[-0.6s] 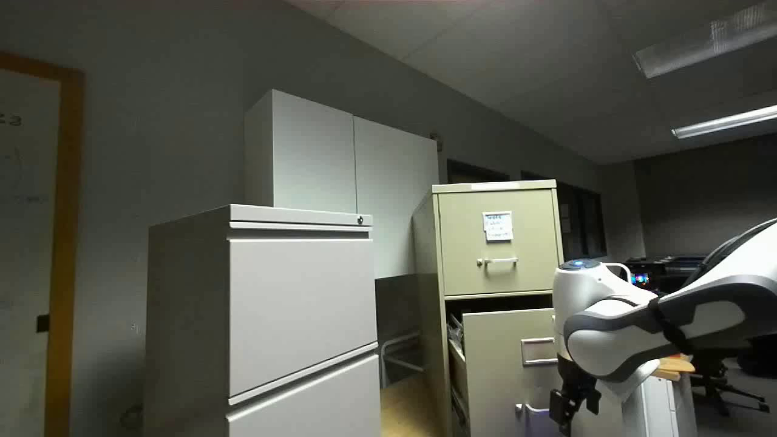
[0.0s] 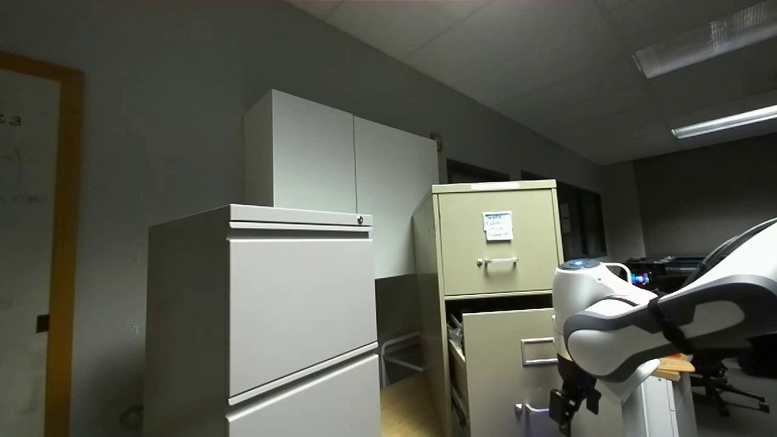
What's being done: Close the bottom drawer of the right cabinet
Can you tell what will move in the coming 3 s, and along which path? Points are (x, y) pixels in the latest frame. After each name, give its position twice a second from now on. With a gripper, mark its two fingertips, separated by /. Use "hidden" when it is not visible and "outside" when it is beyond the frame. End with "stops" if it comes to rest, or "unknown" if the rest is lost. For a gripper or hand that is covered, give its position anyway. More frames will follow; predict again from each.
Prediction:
beige file cabinet drawer: (534, 374) (534, 374) (534, 374) (534, 373) (525, 366) (517, 359) (510, 352)
gripper: (598, 416)/outside (591, 417)/(571, 430) (555, 396)/(553, 396) (538, 378)/(536, 378) (521, 369)/(521, 369) (506, 356)/(506, 356) (499, 350)/(499, 350)

